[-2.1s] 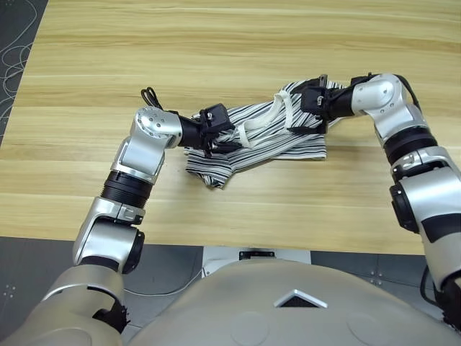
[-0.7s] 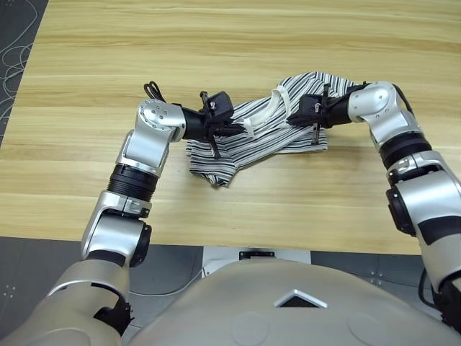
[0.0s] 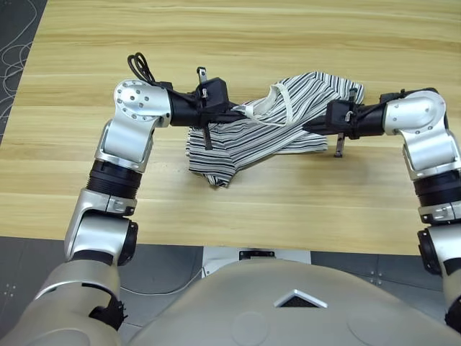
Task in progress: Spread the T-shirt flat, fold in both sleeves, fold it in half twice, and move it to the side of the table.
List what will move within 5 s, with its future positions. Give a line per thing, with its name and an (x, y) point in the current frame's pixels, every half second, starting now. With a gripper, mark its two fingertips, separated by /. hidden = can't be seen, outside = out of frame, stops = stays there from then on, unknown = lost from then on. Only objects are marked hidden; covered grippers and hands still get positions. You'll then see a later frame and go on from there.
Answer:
black and white striped T-shirt: (269, 124) (269, 124) (269, 124) (269, 125) (267, 139) (265, 168) (267, 123) (265, 110) (274, 97) (280, 90) (278, 91)
left gripper: (249, 117)/(247, 114) (250, 120)/(249, 118) (249, 121)/(248, 118) (248, 124)/(247, 121) (242, 150)/(241, 147) (225, 196)/(226, 192) (233, 37)/(230, 33) (224, 19)/(220, 16) (210, 15)/(199, 12) (213, 46)/(202, 40) (232, 104)/(225, 94)
right gripper: (303, 128)/(303, 125) (300, 131)/(303, 115) (294, 125)/(296, 113) (291, 123)/(293, 115) (306, 150)/(306, 145) (314, 185)/(315, 180) (293, 70)/(296, 65) (286, 54)/(289, 49) (292, 28)/(295, 24) (297, 44)/(301, 36) (292, 106)/(298, 92)

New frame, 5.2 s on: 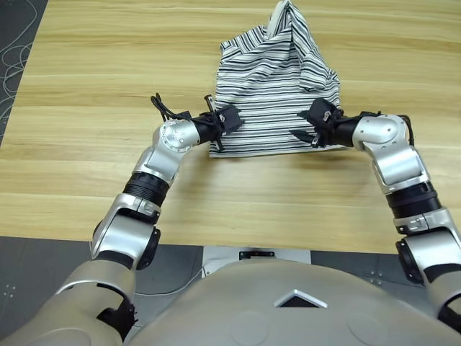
black and white striped T-shirt: (278, 92) (272, 112) (260, 149) (256, 161) (256, 163) (256, 163) (257, 163) (257, 162) (259, 162) (265, 158) (271, 153)
left gripper: (240, 128)/(235, 116) (230, 139)/(228, 135) (218, 174)/(218, 170) (219, 195)/(220, 191) (233, 172)/(234, 162) (249, 150)/(250, 139) (256, 146)/(256, 137) (254, 146)/(254, 136) (254, 146)/(253, 136) (252, 145)/(252, 135) (253, 142)/(252, 131)
right gripper: (290, 131)/(297, 114) (302, 178)/(304, 163) (308, 235)/(304, 221) (291, 193)/(292, 179) (270, 155)/(274, 141) (265, 143)/(270, 131) (290, 137)/(295, 126) (304, 128)/(309, 117) (285, 139)/(288, 127) (316, 143)/(320, 131) (347, 118)/(353, 106)

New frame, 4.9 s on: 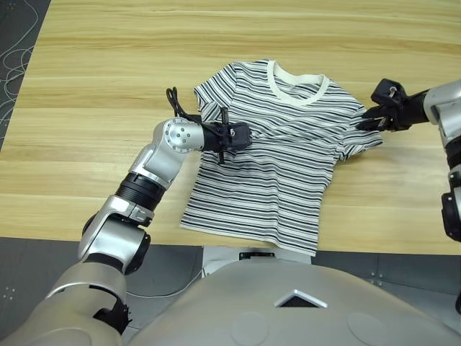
left gripper: (251, 143)/(251, 133) (257, 137)/(256, 125) (241, 125)/(240, 115) (225, 113)/(224, 105) (209, 102)/(208, 94) (222, 97)/(225, 88) (221, 95)/(223, 86) (226, 96)/(226, 89) (233, 97)/(232, 92) (240, 99)/(238, 94) (247, 100)/(243, 96)
right gripper: (356, 128)/(362, 116) (312, 81)/(317, 66) (302, 94)/(308, 80) (292, 106)/(298, 94) (282, 119)/(289, 107) (282, 118)/(289, 106) (281, 117)/(287, 105) (280, 117)/(286, 105) (278, 118)/(284, 106) (276, 118)/(282, 107) (274, 119)/(280, 107)

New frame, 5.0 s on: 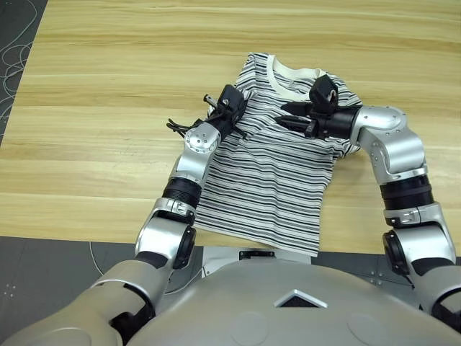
black and white striped T-shirt: (274, 155) (277, 163) (278, 169) (278, 169) (274, 165) (268, 160) (261, 154) stops
left gripper: (247, 100)/(243, 96) (267, 118)/(244, 103) (276, 112)/(235, 93) (263, 77)/(217, 64) (253, 77)/(209, 61) (241, 82)/(201, 63) (210, 73)/(167, 60) (222, 69)/(177, 57) (173, 27)/(120, 24) (140, 14)/(84, 21) (140, 17)/(85, 24)
right gripper: (274, 119)/(280, 107) (277, 119)/(284, 107) (280, 116)/(287, 105) (320, 78)/(329, 69) (331, 74)/(340, 65) (332, 79)/(341, 69) (331, 81)/(340, 71) (331, 82)/(340, 73) (339, 86)/(349, 78) (352, 109)/(366, 102) (341, 113)/(358, 106)

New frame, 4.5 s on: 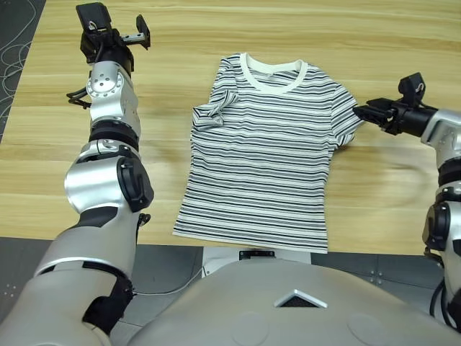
left gripper: (140, 14)/(84, 21) (140, 17)/(85, 24) (142, 19)/(87, 26) (146, 21)/(92, 27) (153, 25)/(99, 30) (157, 29)/(104, 34) (159, 31)/(106, 36) (159, 33)/(107, 39) (161, 35)/(109, 42) (171, 47)/(124, 39) (189, 72)/(154, 28)
right gripper: (352, 109)/(366, 102) (341, 113)/(358, 106) (342, 114)/(355, 110) (338, 103)/(350, 99) (308, 102)/(318, 98) (278, 122)/(287, 114) (263, 121)/(271, 112) (262, 100)/(270, 93) (269, 82)/(278, 78) (288, 88)/(298, 82) (342, 80)/(354, 62)

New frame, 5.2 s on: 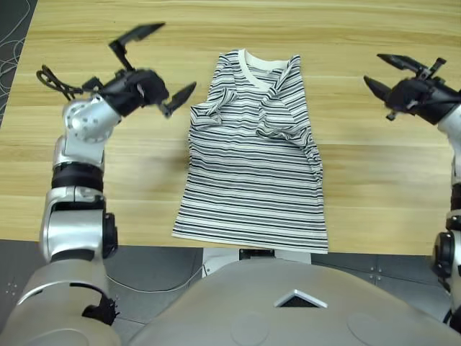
black and white striped T-shirt: (254, 157) (254, 157) (254, 157) (254, 157) (254, 157) (255, 158) (255, 158) (256, 151) (258, 151) (260, 159) (256, 177)
left gripper: (196, 82)/(166, 23) (166, 192)/(183, 164) (151, 221)/(174, 200) (172, 229)/(195, 208) (190, 225)/(212, 204) (196, 224)/(216, 205) (203, 223)/(214, 212) (207, 213)/(212, 208) (211, 213)/(213, 208) (216, 223)/(217, 217) (200, 254)/(202, 249)
right gripper: (364, 76)/(377, 55) (354, 177)/(352, 169) (336, 233)/(331, 228) (327, 242)/(317, 236) (323, 235)/(312, 228) (315, 233)/(304, 227) (311, 233)/(303, 229) (314, 219)/(309, 216) (323, 215)/(321, 211) (335, 223)/(334, 217) (344, 236)/(344, 228)

